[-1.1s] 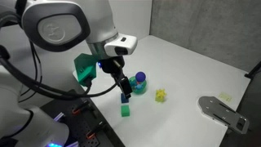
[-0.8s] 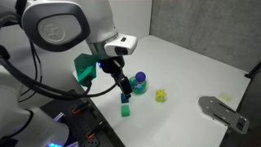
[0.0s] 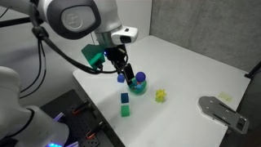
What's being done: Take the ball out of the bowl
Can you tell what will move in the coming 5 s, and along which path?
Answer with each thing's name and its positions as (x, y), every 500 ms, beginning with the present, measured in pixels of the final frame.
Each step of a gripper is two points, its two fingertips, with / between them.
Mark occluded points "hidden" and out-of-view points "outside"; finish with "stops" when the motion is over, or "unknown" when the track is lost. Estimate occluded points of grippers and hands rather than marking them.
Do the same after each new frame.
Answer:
purple spiky ball: (140, 77) (140, 77) (140, 77) (140, 77) (140, 77) (140, 77) (140, 77) (140, 77) (141, 74) (143, 69) (145, 71)
gripper: (129, 85)/(120, 75) (136, 74)/(126, 66) (138, 69)/(129, 62) (141, 70)/(132, 64) (144, 74)/(135, 69) (144, 74)/(135, 70) (146, 77)/(137, 73) (145, 78)/(137, 74) (145, 76)/(138, 73) (145, 67)/(139, 65) (151, 70)/(145, 67)

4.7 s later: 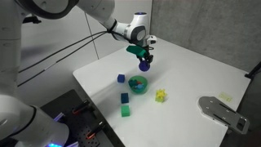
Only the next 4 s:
purple spiky ball: (144, 66) (145, 76) (146, 87) (152, 98) (153, 102) (154, 109) (149, 105) (143, 101) (139, 98)
gripper: (147, 66)/(142, 64) (152, 74)/(146, 70) (148, 87)/(142, 82) (155, 100)/(149, 94) (156, 104)/(150, 98) (158, 104)/(149, 95) (159, 95)/(149, 87) (154, 79)/(144, 72) (145, 69)/(134, 62)

